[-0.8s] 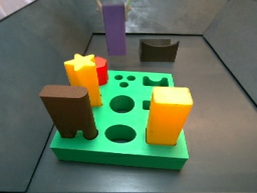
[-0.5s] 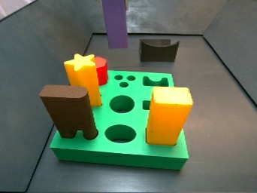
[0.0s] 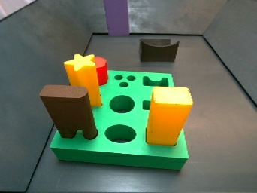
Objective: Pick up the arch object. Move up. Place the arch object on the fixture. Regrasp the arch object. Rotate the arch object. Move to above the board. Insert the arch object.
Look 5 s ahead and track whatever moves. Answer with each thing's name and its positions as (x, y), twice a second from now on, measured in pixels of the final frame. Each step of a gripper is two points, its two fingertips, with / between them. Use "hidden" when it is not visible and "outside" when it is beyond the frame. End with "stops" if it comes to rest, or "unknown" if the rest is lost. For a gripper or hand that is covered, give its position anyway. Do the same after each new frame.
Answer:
purple arch block: (117, 13) (118, 5) (115, 4) (116, 5) (123, 10) (132, 17) (139, 25) (140, 34) (143, 41) (148, 47) (155, 52)
gripper: outside outside outside outside outside outside (155, 9)/(135, 6) (152, 22)/(133, 20) (155, 33)/(137, 31) (158, 42)/(141, 40) (164, 42)/(147, 40)

